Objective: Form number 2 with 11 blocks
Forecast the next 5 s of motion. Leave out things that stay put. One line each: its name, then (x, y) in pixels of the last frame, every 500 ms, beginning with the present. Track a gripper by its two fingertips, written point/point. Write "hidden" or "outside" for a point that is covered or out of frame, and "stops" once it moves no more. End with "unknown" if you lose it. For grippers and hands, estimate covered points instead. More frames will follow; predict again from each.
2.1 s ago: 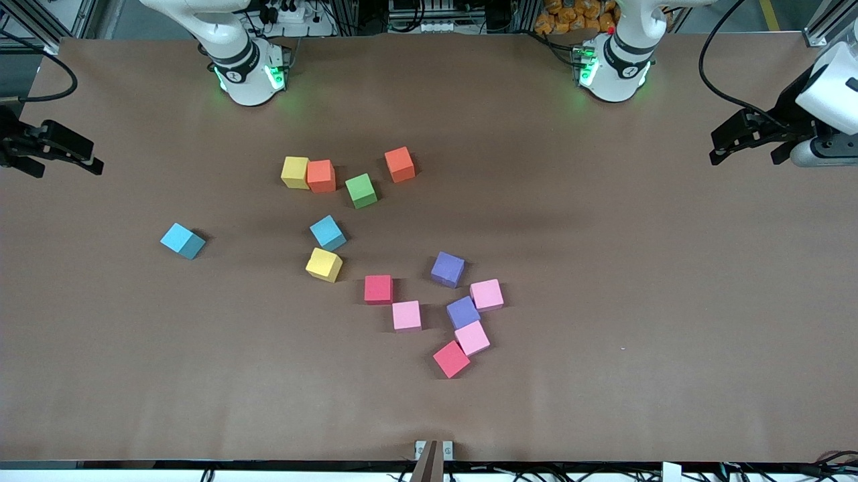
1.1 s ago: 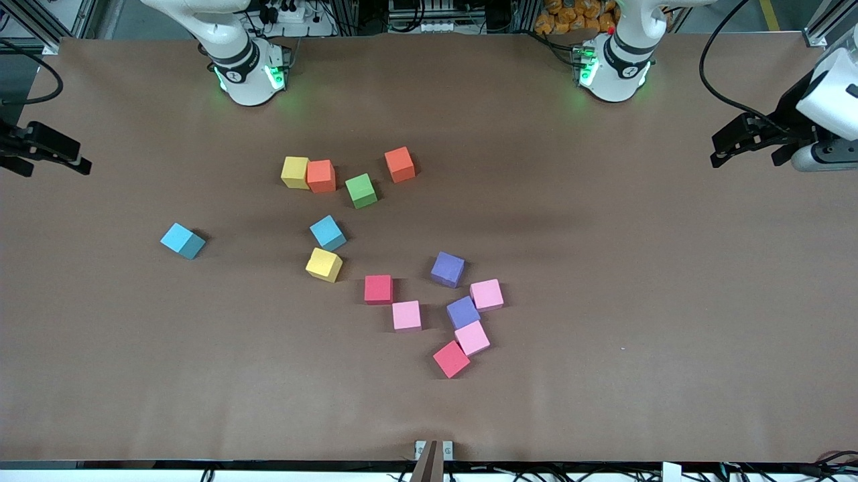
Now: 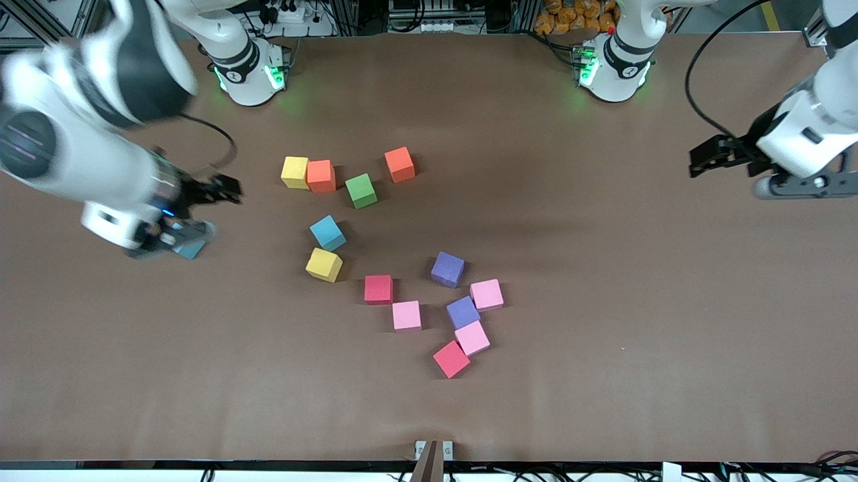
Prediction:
green block: (361, 190) (361, 190) (361, 190) (361, 190) (361, 190) (361, 190) (361, 190) (366, 184) (373, 176) (379, 161) (385, 144)
robot's left gripper: (690, 174)/(743, 173) (628, 181)/(677, 187) (627, 195)/(674, 199) (627, 196)/(674, 201) (629, 201)/(677, 206) (630, 202)/(677, 207) (630, 202)/(677, 207) (629, 205)/(676, 209) (626, 208)/(673, 212) (608, 218)/(652, 223) (581, 222)/(623, 229)
robot's right gripper: (195, 214)/(239, 200) (248, 227)/(289, 209) (305, 209)/(341, 190) (352, 186)/(384, 167) (351, 188)/(380, 169) (348, 190)/(377, 172) (348, 195)/(377, 179) (350, 195)/(374, 181) (361, 180)/(380, 174) (370, 150)/(389, 148) (378, 137)/(397, 137)

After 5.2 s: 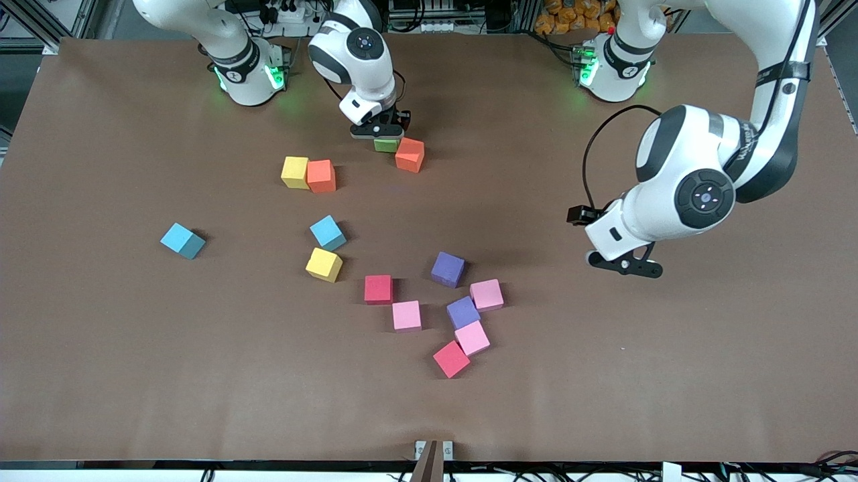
robot's left gripper: (576, 222)/(618, 230) (576, 226)/(618, 231) (551, 216)/(594, 225) (545, 208)/(578, 237) (525, 194)/(547, 230) (517, 183)/(531, 222) (513, 165)/(521, 203) (520, 170)/(529, 207) (504, 213)/(515, 251) (482, 254)/(491, 291) (456, 252)/(460, 290)
robot's right gripper: (378, 135)/(396, 136) (380, 137)/(398, 137) (379, 137)/(397, 137) (373, 136)/(402, 136) (374, 135)/(405, 136) (377, 135)/(410, 132) (385, 147)/(413, 131) (392, 156)/(411, 133) (402, 158)/(419, 134) (404, 164)/(417, 140) (413, 167)/(419, 150)

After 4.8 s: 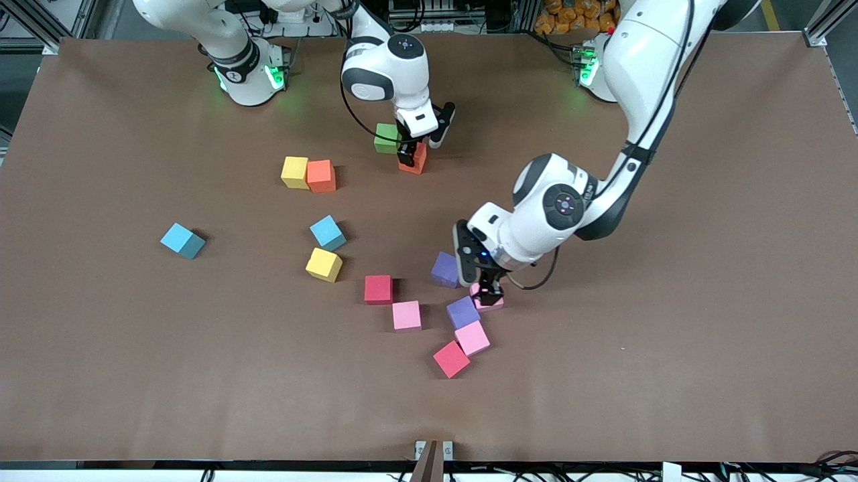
orange block: (413, 157) (420, 152) (425, 141) (418, 141) (414, 141) stops
purple block: (448, 269) (448, 269) (448, 269) (448, 269) (448, 269) (446, 270) (444, 271) (449, 268) (472, 246) (485, 221) (485, 203)
robot's left gripper: (470, 259)/(476, 297) (450, 247)/(451, 283) (456, 249)/(450, 284) (456, 250)/(446, 283) (457, 251)/(446, 284) (455, 257)/(446, 289) (449, 264)/(444, 283) (452, 262)/(450, 282) (480, 239)/(483, 259) (493, 209)/(499, 228) (485, 191)/(490, 210)
robot's right gripper: (410, 166)/(418, 149) (418, 163)/(423, 146) (425, 148)/(429, 132) (416, 148)/(420, 133) (414, 148)/(417, 133) (413, 148)/(416, 133) (413, 148)/(416, 133) (412, 149)/(415, 134) (411, 150)/(414, 135) (410, 151)/(414, 135) (409, 154)/(415, 128)

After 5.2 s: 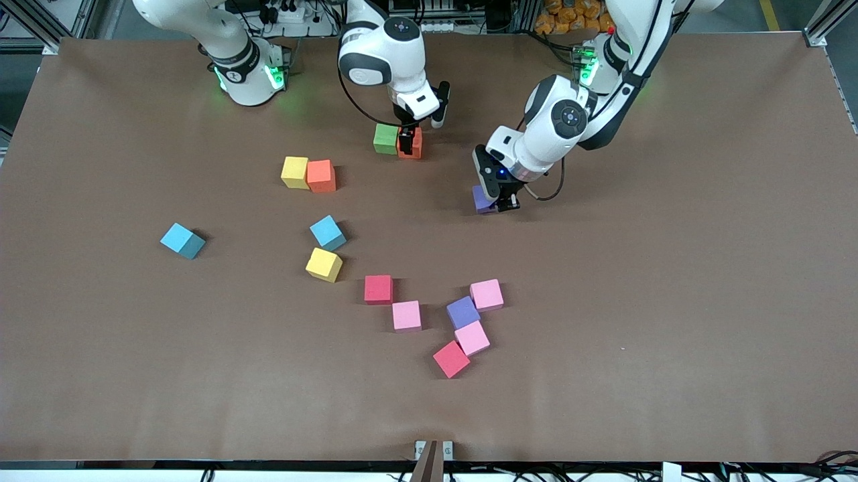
purple block: (485, 197) (473, 181) (456, 161) (441, 151) (435, 144) (431, 140) stops
robot's left gripper: (485, 189)/(491, 207) (473, 171)/(478, 190) (456, 152)/(460, 170) (441, 142)/(444, 159) (436, 135)/(438, 151) (432, 132)/(434, 149) (429, 130)/(431, 147) (429, 130)/(432, 150) (429, 126)/(433, 154) (428, 127)/(432, 155) (444, 119)/(449, 148)
robot's right gripper: (409, 153)/(415, 128) (394, 144)/(404, 119) (362, 148)/(377, 124) (318, 164)/(342, 142) (275, 188)/(304, 168) (256, 206)/(284, 183) (265, 207)/(288, 179) (265, 207)/(287, 179) (266, 209)/(289, 182) (277, 211)/(296, 180) (302, 208)/(310, 176)

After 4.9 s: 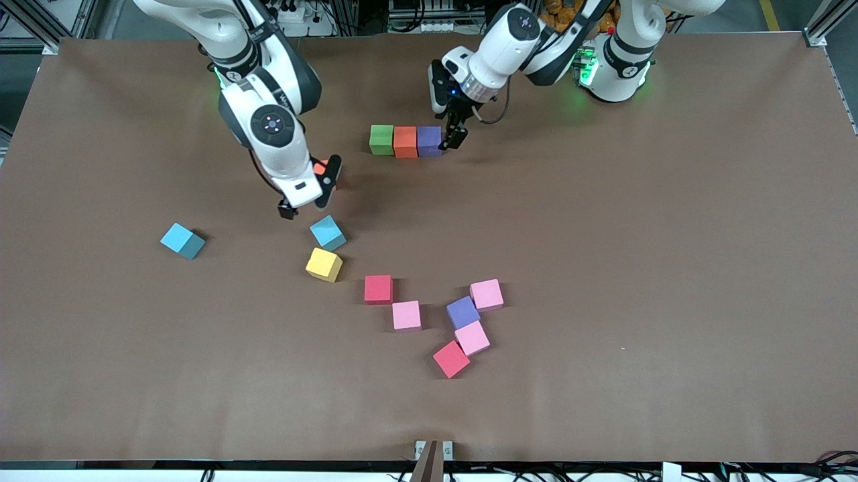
robot's left gripper: (437, 120)/(441, 149) (480, 149)/(494, 181) (504, 204)/(522, 238) (508, 257)/(526, 291) (492, 284)/(509, 318) (487, 289)/(504, 322) (488, 294)/(506, 327) (480, 279)/(498, 313) (480, 263)/(501, 297) (481, 265)/(505, 297) (472, 278)/(493, 310)
robot's right gripper: (294, 211)/(306, 179) (327, 193)/(328, 161) (336, 184)/(331, 153) (330, 185)/(326, 156) (322, 188)/(318, 159) (320, 187)/(316, 158) (324, 188)/(320, 159) (325, 187)/(321, 159) (326, 186)/(322, 161) (328, 184)/(326, 165) (337, 186)/(338, 167)

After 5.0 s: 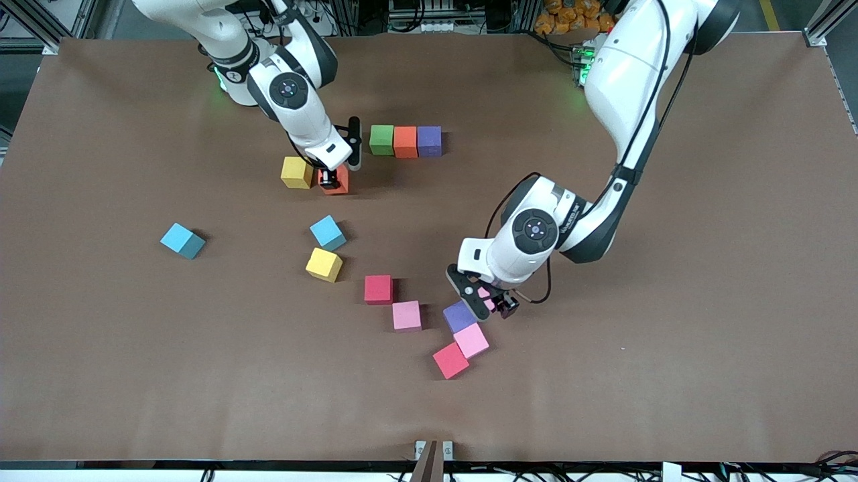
orange block: (334, 178) (358, 177) (392, 167) (414, 168) (421, 176) (425, 172) (429, 168) stops
pink block: (483, 300) (483, 300) (483, 300) (483, 300) (483, 300) (483, 300) (484, 297) (492, 287) (489, 283) (485, 280) (481, 277)
robot's left gripper: (472, 278)/(493, 309) (476, 282)/(492, 316) (478, 281)/(489, 316) (478, 281)/(489, 316) (477, 282)/(488, 317) (477, 291)/(484, 312) (482, 289)/(490, 308) (490, 273)/(502, 291) (481, 267)/(497, 282) (478, 266)/(495, 278) (469, 262)/(488, 273)
robot's right gripper: (336, 186)/(337, 168) (354, 183)/(363, 165) (382, 170)/(400, 159) (402, 169)/(422, 165) (412, 176)/(432, 175) (418, 175)/(438, 174) (418, 169)/(437, 168) stops

